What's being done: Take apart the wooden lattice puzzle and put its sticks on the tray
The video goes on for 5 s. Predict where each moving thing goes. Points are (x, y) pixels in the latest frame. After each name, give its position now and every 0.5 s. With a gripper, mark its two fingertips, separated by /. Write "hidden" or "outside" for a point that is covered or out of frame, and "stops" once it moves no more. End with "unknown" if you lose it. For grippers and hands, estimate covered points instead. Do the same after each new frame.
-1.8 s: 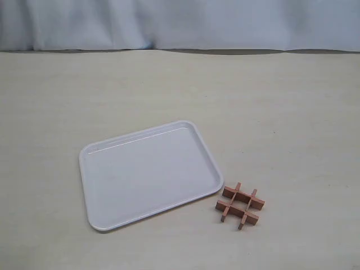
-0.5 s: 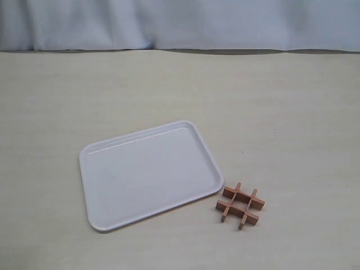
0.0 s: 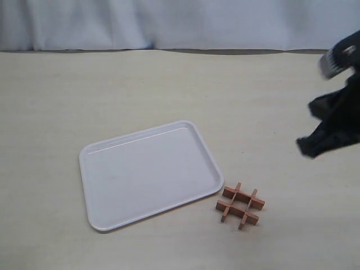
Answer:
notched wooden stick: (237, 213) (237, 213) (237, 213) (237, 213) (238, 213) (238, 213) (241, 210) (247, 203) (207, 167) (156, 144) (111, 178)
notched wooden stick: (244, 198) (244, 198) (244, 198) (244, 198) hidden hidden hidden hidden hidden (238, 194) (238, 194)
robot's right gripper: (311, 108)/(314, 107) (265, 228)/(265, 225) (258, 219)/(264, 198) (256, 240)/(264, 214) (258, 235)/(265, 211) (246, 228)/(253, 204) (250, 228)/(253, 216) (256, 213)/(257, 209) (221, 163)/(223, 160) (169, 160)/(171, 157) (115, 194)/(131, 175)

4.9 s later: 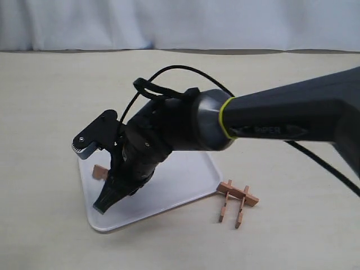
notched wooden stick: (238, 194) (238, 194) (238, 194) (238, 194) (238, 194) (247, 188) hidden hidden hidden hidden (144, 163)
notched wooden stick: (242, 207) (242, 207) (242, 207) (242, 207) (242, 207) (247, 203) (251, 203) (255, 205) (259, 206) stops
notched wooden stick: (226, 201) (226, 201) (226, 201) (226, 201) (226, 201) (226, 206) stops
robot's right gripper: (122, 187)/(131, 177) (143, 186)/(162, 153) (257, 211)/(265, 179) (252, 213)/(259, 183) (254, 217)/(259, 195) (259, 208)/(259, 204) (273, 173)/(274, 170) (207, 157)/(209, 153) (159, 165)/(160, 162) (161, 171)/(174, 149) (183, 151)/(205, 128)

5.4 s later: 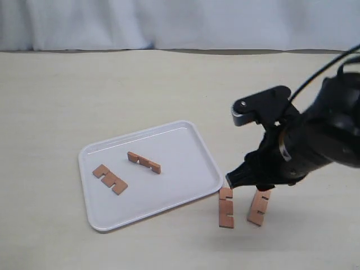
notched wooden stick: (259, 206) (259, 206) (259, 206) (259, 206) (239, 189) (214, 168) (188, 147) (160, 160) (154, 168) stops
robot's right gripper: (252, 177)/(278, 167) (257, 192)/(284, 189) (240, 202)/(277, 200) (244, 200)/(275, 199) (252, 196)/(267, 193) (227, 131)/(242, 127) (177, 140)/(190, 135) (140, 156)/(153, 149) (134, 157)/(162, 143) (186, 147)/(217, 129) (216, 204)/(248, 190)

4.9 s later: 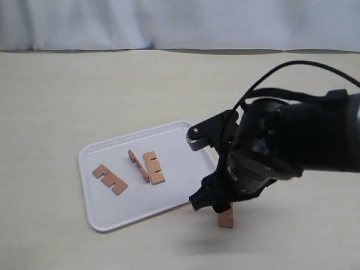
notched wooden stick: (226, 208) (226, 208) (226, 208) (226, 208) (231, 206) (251, 201) (251, 201) (251, 201) (251, 201) (246, 189) (226, 159)
robot's right gripper: (217, 197)/(248, 180) (215, 204)/(248, 196) (211, 202)/(237, 198) (216, 202)/(239, 199) (215, 200)/(230, 198) (230, 142)/(232, 141) (236, 168)/(254, 164) (240, 188)/(267, 185) (240, 188)/(260, 186) (239, 188)/(254, 185) (212, 140)/(227, 136)

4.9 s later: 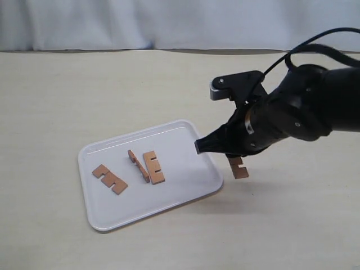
notched wooden stick: (236, 160) (187, 154) (177, 158) stops
robot's right gripper: (221, 146)/(236, 143) (174, 143)/(187, 137) (161, 147)/(180, 138) (164, 141)/(181, 131) (190, 174)/(192, 173) (306, 127)/(308, 127) outside outside outside outside outside

